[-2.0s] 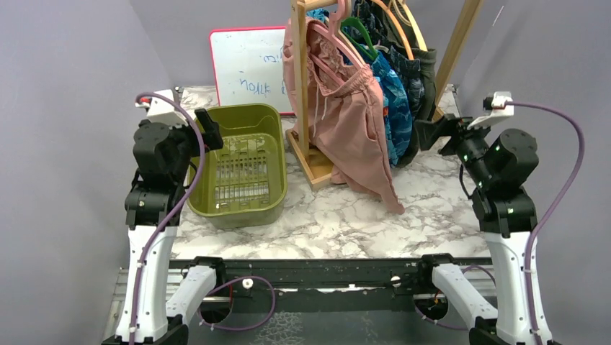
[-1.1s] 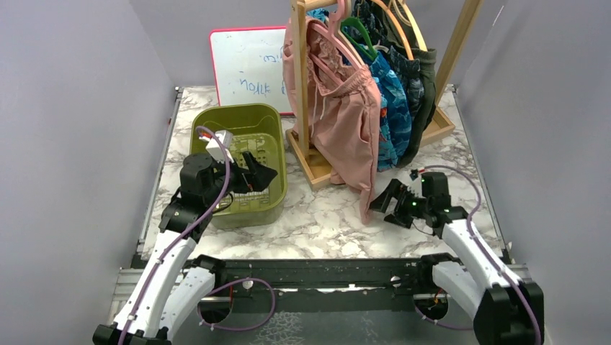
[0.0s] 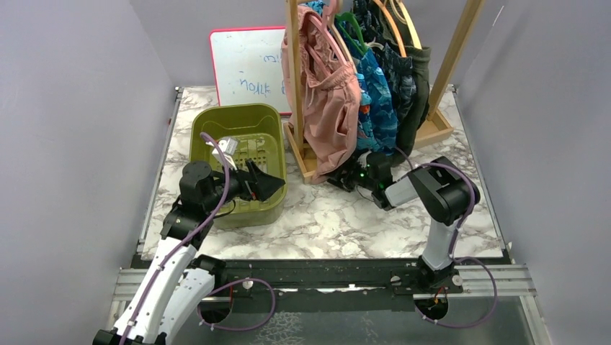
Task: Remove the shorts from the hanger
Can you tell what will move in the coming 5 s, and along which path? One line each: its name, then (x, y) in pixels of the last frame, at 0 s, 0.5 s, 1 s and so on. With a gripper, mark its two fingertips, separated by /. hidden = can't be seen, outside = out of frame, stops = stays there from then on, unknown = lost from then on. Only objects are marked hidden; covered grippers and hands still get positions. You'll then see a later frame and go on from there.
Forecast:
pink plastic hanger: (327, 42) (327, 43) (327, 43) (327, 43) (327, 43) (327, 43) (327, 43) (326, 43) (324, 41) (318, 38) (314, 33)
green plastic basket: (237, 165) (237, 165) (237, 165) (227, 162) (205, 156) stops
robot's left gripper: (266, 177)/(284, 180) (266, 178)/(284, 180) (287, 180)/(302, 186) (295, 179)/(317, 185) (258, 174)/(284, 177) (256, 176)/(282, 184) (256, 187)/(281, 195) stops
robot's right gripper: (321, 171)/(329, 179) (349, 179)/(364, 188) (357, 198)/(370, 202) (360, 199)/(375, 202) (361, 200)/(377, 201) (361, 186)/(373, 180) (361, 121)/(375, 114) (351, 100)/(358, 97) (332, 89)/(339, 86) (323, 80)/(336, 75) (332, 72)/(333, 72)

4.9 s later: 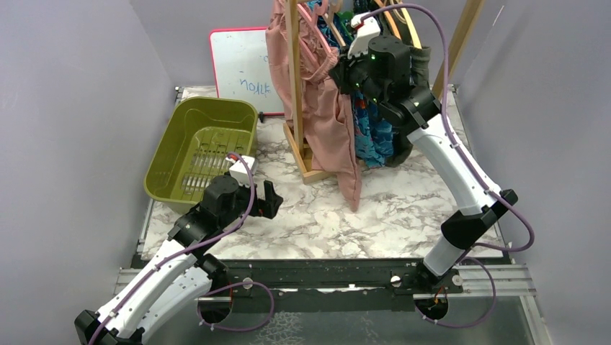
pink shorts: (316, 95) (324, 100) (333, 110) (345, 134) (361, 178) (344, 195) (335, 205) (336, 206) (337, 207) (340, 208) (344, 209)
pink plastic hanger: (312, 32) (323, 33) (334, 52) (349, 91) (369, 162) (341, 182) (324, 194) (323, 195) (323, 196) (326, 195) (333, 191)
robot's left gripper: (256, 191)/(282, 198) (255, 191)/(281, 198) (255, 191)/(280, 198) (253, 190)/(279, 197) (248, 189)/(275, 193) (233, 184)/(260, 185) (246, 183)/(272, 189) (266, 193)/(281, 198) (276, 195)/(276, 195) (268, 175)/(268, 175) (270, 171)/(270, 171)
robot's right gripper: (331, 71)/(332, 71) (341, 66)/(342, 66) (353, 76)/(354, 76) (371, 139)/(372, 138) (400, 192)/(400, 191) (393, 219)/(394, 218) (352, 208)/(352, 208) (353, 216)/(353, 215) (359, 220)/(359, 220) (375, 223)/(375, 222) (389, 226)/(389, 226)

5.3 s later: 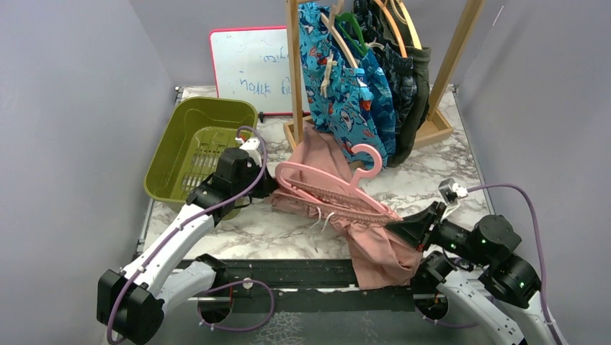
pink plastic hanger: (338, 189) (323, 180) (313, 182) (309, 188) (308, 190) (312, 186) (319, 181) (326, 175) (323, 159) (295, 163) (283, 183)
robot's left gripper: (276, 184)/(276, 184) (265, 192)/(279, 193) (279, 182)/(296, 187) (306, 176)/(322, 184) (317, 177)/(320, 178) (319, 173)/(322, 174) (325, 162)/(328, 164) (325, 155)/(328, 157) (312, 136)/(316, 138) (281, 139)/(285, 141) (265, 161)/(269, 162)
robot's right gripper: (388, 222)/(388, 221) (366, 205)/(367, 205) (347, 205)/(347, 204) (346, 210)/(347, 209) (347, 211)/(348, 211) (351, 210)/(357, 206) (372, 197)/(374, 197) (382, 194)/(384, 194) (397, 196)/(397, 196) (353, 179)/(353, 179) (329, 174)/(330, 174)

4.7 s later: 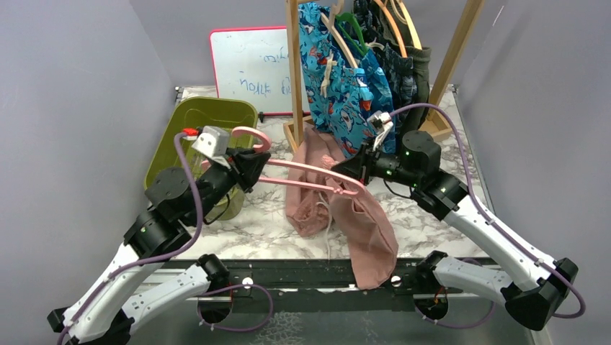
pink plastic hanger: (279, 169) (286, 193) (297, 195) (307, 197) (317, 196) (325, 183) (340, 166) (375, 151) (360, 115) (352, 94) (343, 79)
robot's left gripper: (265, 150)/(269, 152) (278, 174)/(281, 176) (299, 184)/(302, 186) (307, 170)/(310, 172) (312, 161)/(315, 162) (301, 157)/(320, 164) (273, 170)/(297, 181) (258, 181)/(284, 192) (262, 187)/(288, 200) (259, 186)/(286, 198) (255, 184)/(282, 194)
robot's right gripper: (333, 168)/(333, 168) (342, 202)/(345, 200) (360, 200)/(376, 192) (363, 233)/(366, 218) (361, 229)/(364, 223) (369, 219)/(369, 219) (390, 210)/(390, 209) (419, 203)/(419, 202) (402, 166)/(402, 166) (391, 144)/(392, 144) (378, 117)/(378, 117)

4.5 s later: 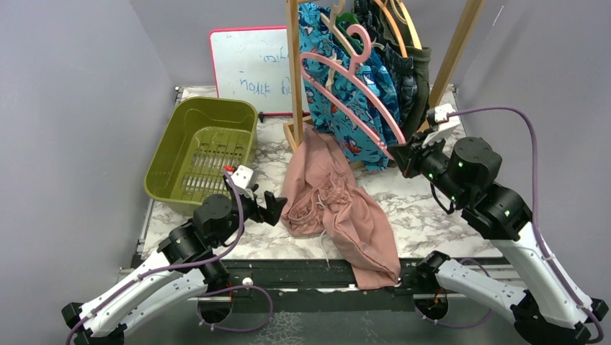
pink shorts: (338, 207) (338, 207) (338, 207) (338, 207) (338, 207) (340, 207) (341, 207) (343, 204) (338, 205) (334, 208) (322, 202)
pink plastic hanger: (352, 93) (343, 79) (333, 64) (324, 50) (325, 55) stops
robot's left gripper: (260, 186)/(286, 198) (255, 184)/(282, 194) (250, 183)/(277, 191) (251, 186)/(278, 194) (245, 186)/(271, 194) (293, 199)/(314, 211) (313, 199)/(337, 214) (314, 200)/(333, 209) (324, 204)/(324, 204) (311, 197)/(311, 197) (296, 180)/(297, 180)
robot's right gripper: (391, 144)/(392, 144) (378, 117)/(379, 117) (362, 99)/(363, 99) (349, 108)/(362, 103) (371, 152)/(396, 142) (372, 198)/(391, 199) (376, 199)/(394, 203) (379, 200)/(397, 205) (380, 201)/(397, 205) (379, 200)/(397, 205) (374, 201)/(393, 205)

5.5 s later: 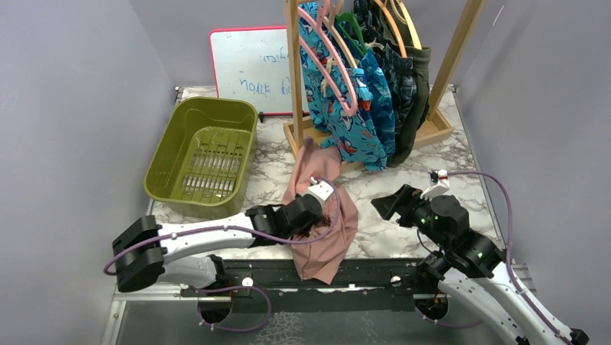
pink shorts: (320, 212) (326, 213) (331, 209) (315, 195) (280, 158) (232, 120) (210, 122) (215, 140) (221, 145) (221, 148) (221, 151)
robot's left gripper: (311, 216)/(313, 217) (323, 220)/(344, 237) (334, 221)/(343, 227) (316, 207)/(317, 208) (266, 154)/(268, 154) (211, 117)/(213, 117) (190, 108)/(192, 108) (208, 135)/(210, 135) (216, 142)/(232, 141) (202, 132)/(230, 128) (221, 139)/(235, 138)

